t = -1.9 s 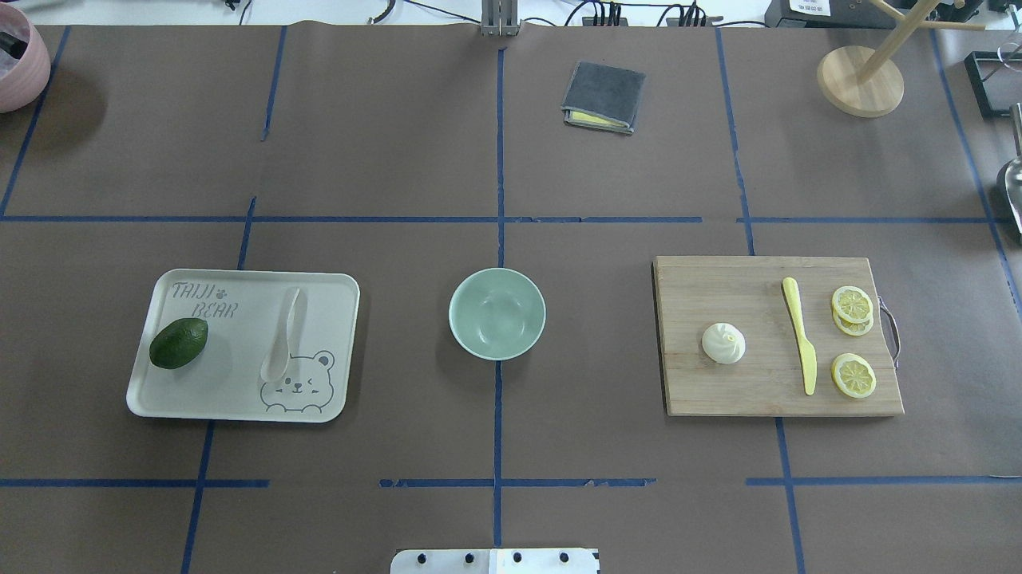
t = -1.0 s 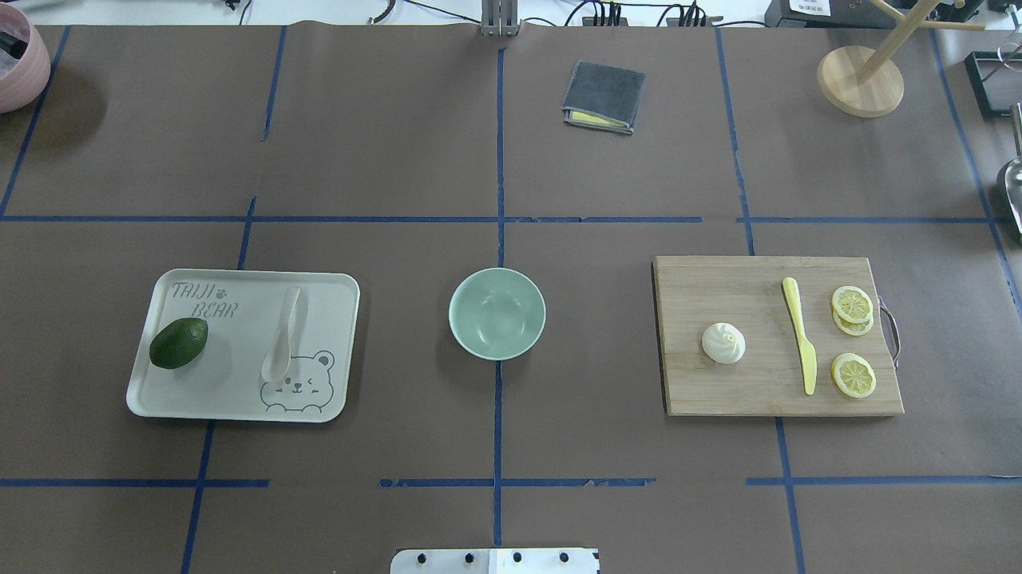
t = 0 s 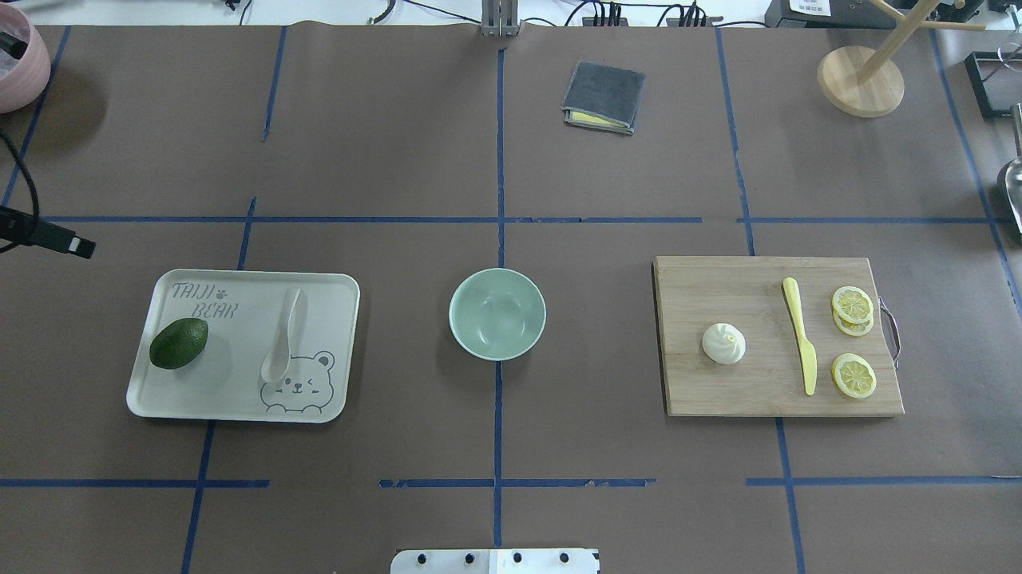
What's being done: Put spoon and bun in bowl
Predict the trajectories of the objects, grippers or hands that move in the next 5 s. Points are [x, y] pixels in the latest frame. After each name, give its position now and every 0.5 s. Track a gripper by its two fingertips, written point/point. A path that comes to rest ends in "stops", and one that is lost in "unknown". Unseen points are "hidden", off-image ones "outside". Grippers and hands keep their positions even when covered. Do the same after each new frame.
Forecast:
white ceramic spoon: [283, 338] [283, 338] [283, 338] [283, 338] [283, 338] [296, 333] [398, 311] [469, 308] [484, 310] stops
robot's left gripper: [42, 235]/[89, 250] [191, 284]/[244, 288] [255, 310]/[310, 313] [262, 316]/[311, 319] [273, 316]/[303, 318] [299, 311]/[309, 311] [388, 289]/[399, 287] [458, 289]/[468, 284] [465, 294]/[481, 285] [394, 280]/[448, 262] [293, 238]/[352, 230]
robot's right gripper: outside outside outside outside outside outside outside outside [1017, 247]/outside [925, 255]/[981, 253] [784, 267]/[846, 269]

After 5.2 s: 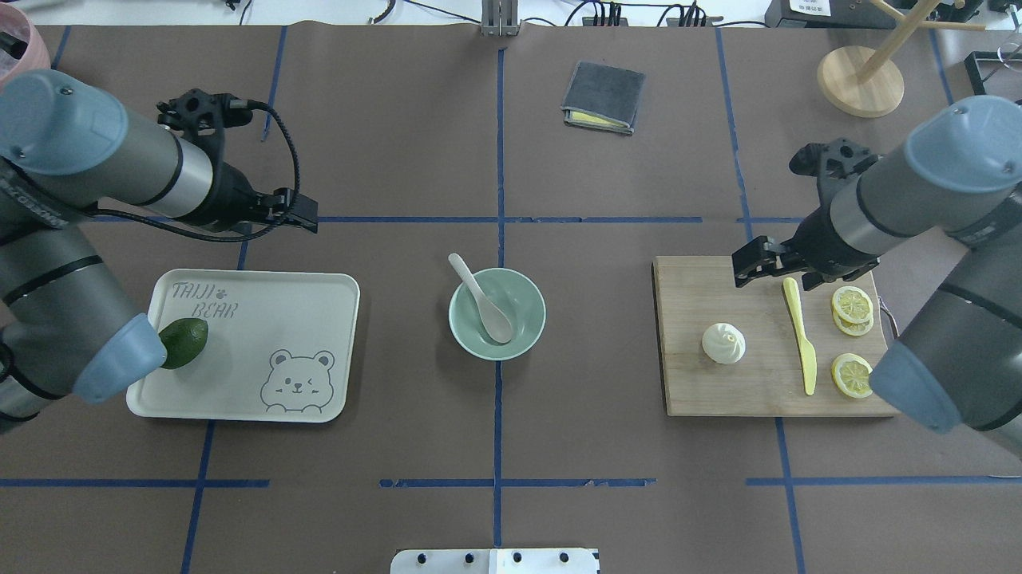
white steamed bun: [723, 343] [723, 343] [723, 343] [719, 342] [702, 339] [638, 326] [527, 308] [510, 317] [493, 325] stops
robot's left gripper: [250, 227]/[310, 225] [174, 201]/[236, 209] [172, 196]/[234, 205] [173, 197]/[234, 205] [172, 197]/[233, 205] [120, 170]/[185, 178] [73, 155]/[139, 167] [70, 154]/[136, 166] [27, 155]/[94, 174] outside outside
robot's right gripper: [739, 283]/[801, 285] [689, 326]/[749, 326] [691, 335]/[747, 335] [698, 346]/[748, 345] [704, 348]/[734, 348] [629, 325]/[659, 330] [492, 300]/[525, 313] [469, 305]/[516, 324] [516, 291]/[573, 314] [720, 252]/[782, 264] [947, 231]/[1010, 233]

